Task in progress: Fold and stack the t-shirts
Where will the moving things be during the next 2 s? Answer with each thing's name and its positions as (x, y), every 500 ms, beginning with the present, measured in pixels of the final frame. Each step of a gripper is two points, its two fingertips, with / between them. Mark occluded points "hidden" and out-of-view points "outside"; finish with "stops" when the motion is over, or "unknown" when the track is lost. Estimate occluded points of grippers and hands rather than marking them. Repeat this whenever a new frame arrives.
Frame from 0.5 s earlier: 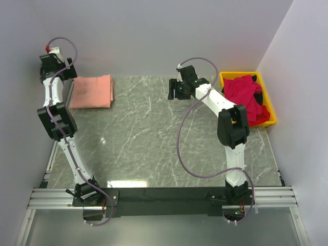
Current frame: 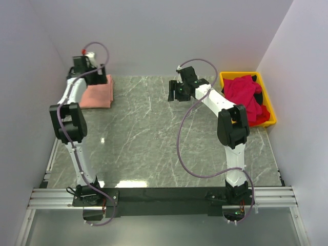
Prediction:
robot's left gripper: (91, 82)/(106, 80) (99, 94)/(114, 95) (95, 93)/(110, 95) (89, 91)/(104, 94) (85, 68)/(102, 72)
robot's right gripper: (168, 100)/(178, 100) (168, 101)/(178, 101) (168, 101)/(178, 100) (168, 101)/(178, 101) (173, 99)/(185, 97)

